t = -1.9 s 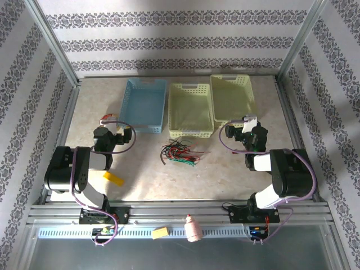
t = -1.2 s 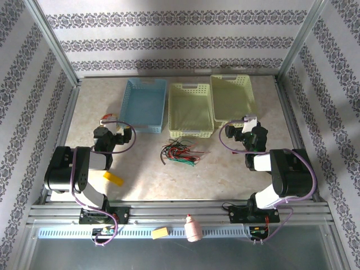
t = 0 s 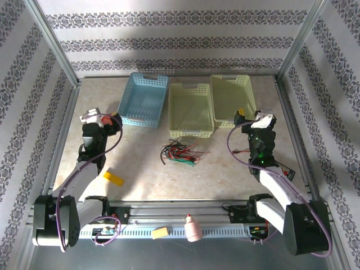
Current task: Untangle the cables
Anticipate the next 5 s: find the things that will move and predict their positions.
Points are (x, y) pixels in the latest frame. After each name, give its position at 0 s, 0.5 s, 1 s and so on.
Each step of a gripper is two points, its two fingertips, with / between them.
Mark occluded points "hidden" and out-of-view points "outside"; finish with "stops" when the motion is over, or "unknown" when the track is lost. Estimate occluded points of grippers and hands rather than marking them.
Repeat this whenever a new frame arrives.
tangle of red, green and black cables: (180, 152) (180, 152) (180, 152) (180, 152) (180, 152) (180, 152) (184, 151) (189, 149) stops
black cable: (174, 148) (174, 148) (174, 148) (174, 148) (174, 148) (175, 148) (180, 145) (186, 137) (192, 129) (199, 115) (213, 93)
black cable: (177, 148) (177, 148) (177, 148) (177, 148) (177, 148) (177, 148) (181, 147) (186, 144) stops
black cable: (177, 150) (177, 150) (177, 150) (177, 150) (177, 150) (177, 150) (181, 148) (186, 146) stops
robot's left gripper: (95, 120)/(114, 114) (129, 130)/(149, 129) (148, 128)/(168, 131) (147, 134)/(166, 137) (153, 141)/(171, 146) (157, 147)/(174, 153) (164, 145)/(177, 151) (173, 140)/(183, 145) (173, 141)/(182, 145) (170, 144)/(179, 147) (168, 145)/(178, 148)
robot's right gripper: (242, 109)/(264, 112) (191, 104)/(214, 99) (177, 120)/(195, 119) (182, 146)/(190, 143) (185, 149)/(191, 148) (186, 147)/(186, 147) (182, 137)/(182, 137) (193, 123)/(193, 123) (210, 109)/(210, 109) (214, 89)/(214, 89) (237, 56)/(237, 56)

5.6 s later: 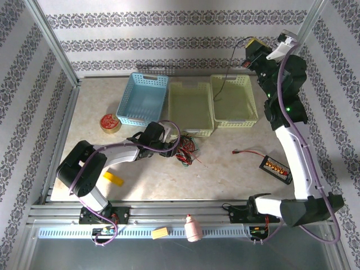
black cable: (229, 66) (236, 79) (228, 108) stops
robot's right gripper: (252, 41)/(252, 41) (252, 54)/(253, 54) (241, 100)/(241, 100) (238, 86)/(248, 97) (191, 124)/(197, 123) (181, 143)/(186, 142) (185, 137)/(190, 136) (181, 139)/(185, 138) (181, 140)/(185, 140) (186, 137)/(191, 136) (191, 142)/(195, 142)

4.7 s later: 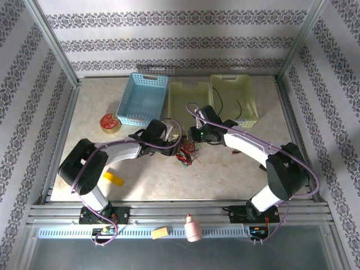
black cable: (185, 144) (185, 144) (185, 144) (185, 144) (185, 144) (185, 142) (190, 138) (207, 133) (231, 126) (257, 125) (247, 99)
robot's left gripper: (167, 145)/(176, 148) (167, 145)/(176, 149) (167, 145)/(177, 149) (168, 146)/(177, 149) (169, 146)/(178, 150) (174, 147)/(175, 148) (173, 145)/(173, 146) (171, 146)/(172, 146) (169, 148)/(170, 148) stops
robot's right gripper: (190, 136)/(194, 136) (190, 139)/(194, 138) (190, 144)/(194, 144) (195, 142)/(199, 142) (193, 143)/(196, 143) (194, 141)/(194, 141) (208, 130)/(208, 130) (246, 120)/(246, 120) (280, 111)/(280, 111) (324, 103)/(324, 103) (291, 63)/(291, 63)

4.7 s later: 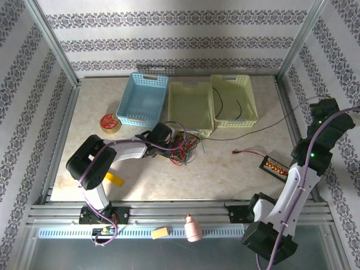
black cable: (267, 126) (233, 80) (243, 67) (238, 79) (229, 93) (232, 106) stops
robot's right gripper: (330, 100)/(330, 100) (281, 36)/(281, 36) outside (266, 44)/(266, 44) (244, 66)/(245, 66) (243, 106)/(243, 107) (238, 105)/(241, 107) (221, 100)/(237, 109) (191, 130)/(198, 128) (185, 137)/(190, 135) (182, 136)/(186, 134)

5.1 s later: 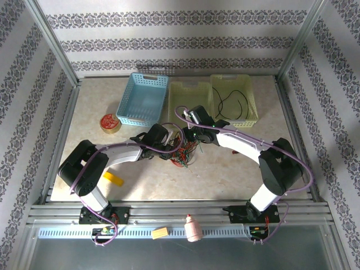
black cable: (184, 147) (184, 147) (185, 147) (193, 142) (202, 133) (202, 140) (201, 146) (201, 149) (201, 149) (201, 145) (213, 134)
robot's right gripper: (182, 136)/(187, 134) (184, 133)/(190, 132) (188, 139)/(188, 138) (201, 132)/(201, 132) (225, 112)/(225, 112) (259, 104)/(260, 104) (255, 104)/(255, 104) (207, 150)/(216, 151) (204, 147)/(211, 147) (214, 141)/(214, 141) (231, 124)/(232, 124)

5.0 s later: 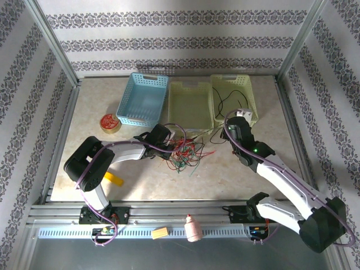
black cable: (213, 134) (222, 121) (253, 102) (266, 89) (223, 83) (226, 82) (227, 92) (228, 99) stops
robot's right gripper: (232, 124)/(232, 124) (246, 109)/(247, 109) (276, 99)/(276, 99) (293, 85)/(293, 85) (239, 67)/(239, 67) (247, 67)/(247, 67) (235, 92)/(245, 97) (201, 110)/(212, 111) (183, 127)/(193, 126) (190, 123)/(200, 123) (190, 134)/(198, 134)

